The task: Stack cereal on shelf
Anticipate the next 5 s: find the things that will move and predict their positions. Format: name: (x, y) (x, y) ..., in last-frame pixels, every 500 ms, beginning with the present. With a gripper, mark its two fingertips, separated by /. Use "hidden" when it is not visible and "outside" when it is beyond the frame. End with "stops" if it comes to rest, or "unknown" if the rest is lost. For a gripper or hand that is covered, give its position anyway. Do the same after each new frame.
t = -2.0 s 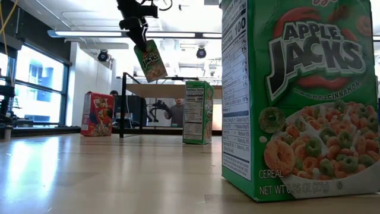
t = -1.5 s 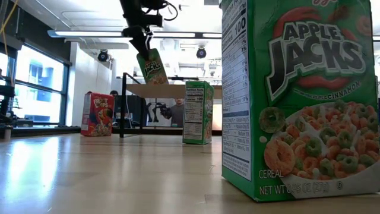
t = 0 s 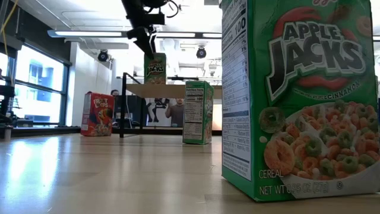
robot's left gripper: (154, 56)/(152, 58) (155, 51)/(153, 53) (154, 44)/(155, 45) (143, 30)/(144, 28) (131, 21)/(134, 18) (127, 21)/(130, 17) (127, 18)/(130, 13) stops
robot's right gripper: (217, 7)/(218, 19) (217, 7)/(218, 19) (217, 7)/(218, 19) (217, 7)/(218, 19) (217, 7)/(218, 18) (216, 6)/(218, 18) (244, 28)/(243, 35) (252, 18)/(252, 25) (278, 27)/(278, 32) (294, 65)/(293, 67) (291, 86)/(293, 86)

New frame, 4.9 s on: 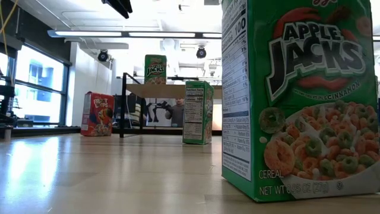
robot's left gripper: (127, 18)/(131, 13) (128, 18)/(131, 13) (129, 17)/(133, 12) (129, 17)/(132, 12) (129, 17)/(132, 12) (129, 17)/(132, 12) (129, 17)/(132, 12) (129, 17)/(132, 13) (129, 18)/(132, 13) (129, 26)/(134, 24) (130, 26)/(134, 24)
robot's right gripper: (292, 84)/(293, 84) (295, 93)/(296, 93) (292, 101)/(292, 100) (293, 102)/(291, 102) (294, 107)/(291, 106) (297, 116)/(294, 115) (297, 115)/(296, 114) (296, 105)/(296, 104) (298, 88)/(299, 89) (296, 72)/(298, 73) (283, 56)/(287, 57)

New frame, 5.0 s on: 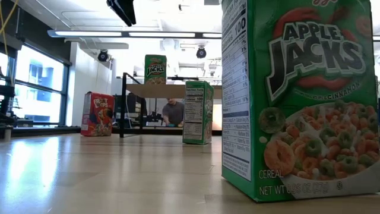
red Froot Loops cereal box: hidden hidden (231, 14) (225, 14) (233, 34) hidden hidden hidden hidden hidden hidden
robot's right gripper: (283, 56)/(287, 57) (269, 35)/(272, 38) (240, 13)/(242, 17) (238, 13)/(240, 18) (245, 37)/(247, 41) (249, 56)/(248, 58) (248, 60)/(247, 62) stops

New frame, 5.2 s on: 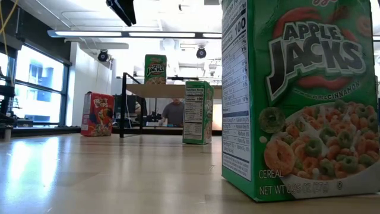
robot's left gripper: (130, 26)/(134, 24) (130, 26)/(134, 24) (130, 26)/(134, 24) (130, 26)/(134, 24) (142, 21)/(147, 17) (158, 15)/(162, 10) (184, 17)/(189, 12) (206, 17)/(212, 12) (219, 21)/(225, 18) (228, 19)/(233, 14) (230, 18)/(234, 14)
robot's right gripper: (249, 62)/(247, 64) (252, 59)/(250, 62) (249, 28)/(248, 33) outside outside outside outside/(288, 10) (296, 8)/(293, 21) stops

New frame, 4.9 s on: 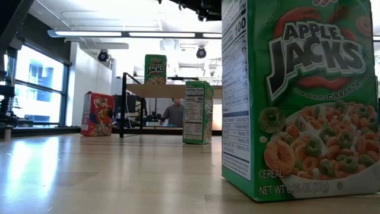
red Froot Loops cereal box: hidden hidden hidden hidden hidden hidden hidden hidden hidden (219, 53) (204, 55)
robot's left gripper: (230, 18)/(234, 14) (230, 31)/(234, 27) (231, 36)/(235, 34) (233, 46)/(236, 43) (233, 50)/(236, 46) (236, 53)/(239, 50) (237, 54)/(239, 51) (237, 54)/(239, 51) (234, 50)/(236, 46) (218, 43)/(217, 39) (197, 41)/(196, 37)

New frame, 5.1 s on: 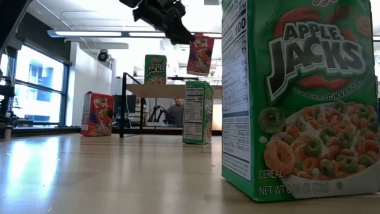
red Froot Loops cereal box: (201, 55) (201, 63) (199, 68) (198, 71) (200, 73) stops
robot's left gripper: (194, 43)/(194, 39) (193, 51)/(194, 48) (192, 56)/(193, 54) (191, 59)/(192, 56) (192, 61)/(193, 59) (190, 63)/(191, 61) (190, 63)/(191, 60) (189, 50)/(190, 47) (184, 22)/(185, 17) outside outside

